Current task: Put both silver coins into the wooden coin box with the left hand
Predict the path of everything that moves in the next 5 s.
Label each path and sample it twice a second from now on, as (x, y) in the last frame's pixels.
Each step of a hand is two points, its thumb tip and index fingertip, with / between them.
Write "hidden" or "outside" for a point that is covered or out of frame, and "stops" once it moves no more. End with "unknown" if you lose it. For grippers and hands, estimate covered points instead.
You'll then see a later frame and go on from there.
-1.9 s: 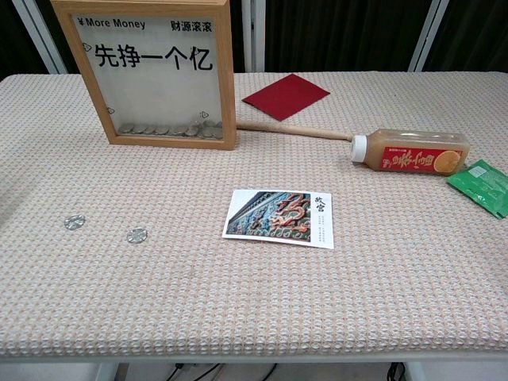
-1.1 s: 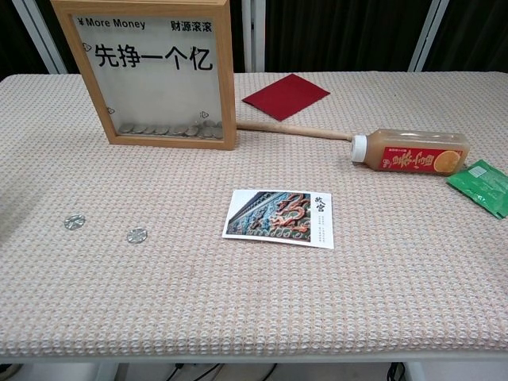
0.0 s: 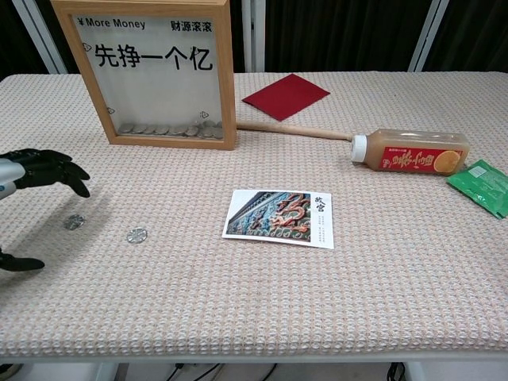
silver coin: (75, 222) (75, 222) (75, 222) (74, 222) (73, 224) (74, 221) (74, 221) (75, 224) (75, 222) (75, 213) (57, 181)
left robot hand: (43, 264)/(87, 195) (54, 249)/(81, 213) (57, 245)/(81, 216) (57, 242)/(78, 216) (61, 236)/(75, 219) (66, 231)/(77, 220) (73, 227)/(80, 218) (80, 227)/(90, 206) (81, 224)/(83, 209) (79, 215)/(81, 207) (60, 182)/(63, 178)

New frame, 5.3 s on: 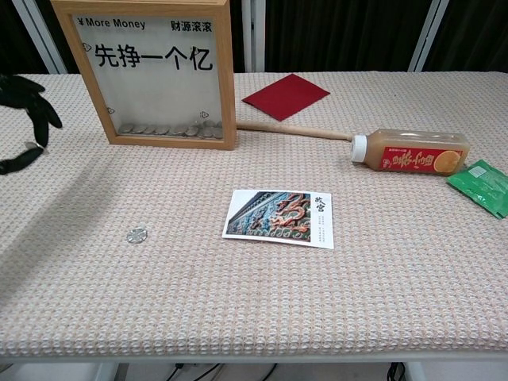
silver coin: (37, 148) hidden hidden hidden hidden (183, 126) (193, 127) stops
left robot hand: (40, 149)/(43, 145) outside outside (127, 0)/(133, 0) (129, 0)/(135, 0) (132, 0)/(141, 0) outside (29, 110)/(48, 102) (81, 207)/(106, 173) (106, 255)/(136, 208) (119, 255)/(140, 221)

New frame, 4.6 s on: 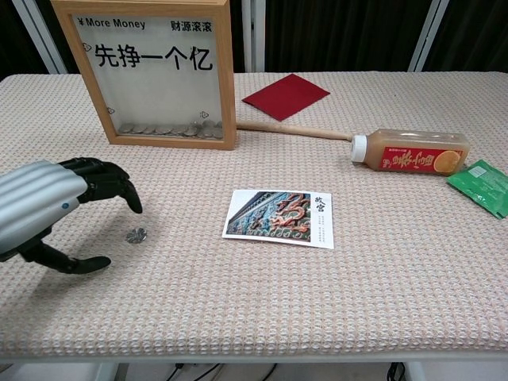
silver coin: (136, 236) (136, 236) (136, 236) (137, 237) (141, 232) (143, 231) (142, 230) (140, 226) (139, 220) (135, 205) (59, 81)
left robot hand: (110, 260)/(140, 212) (121, 253)/(141, 223) (123, 250)/(140, 231) (125, 247)/(142, 233) (130, 243)/(147, 233) (137, 238)/(151, 229) (140, 233)/(150, 225) (141, 227)/(146, 220) (141, 221)/(144, 215) (135, 206)/(137, 202) (55, 80)/(58, 75)

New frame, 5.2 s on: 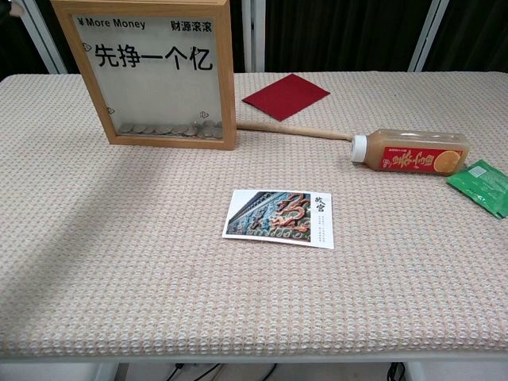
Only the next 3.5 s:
silver coin: (14, 10) hidden hidden hidden hidden hidden (166, 125) (165, 129)
left robot hand: (8, 7)/(11, 0) outside (111, 0)/(118, 0) (124, 0)/(130, 0) (129, 0)/(135, 0) (129, 0)/(136, 0) (125, 0)/(139, 0) outside

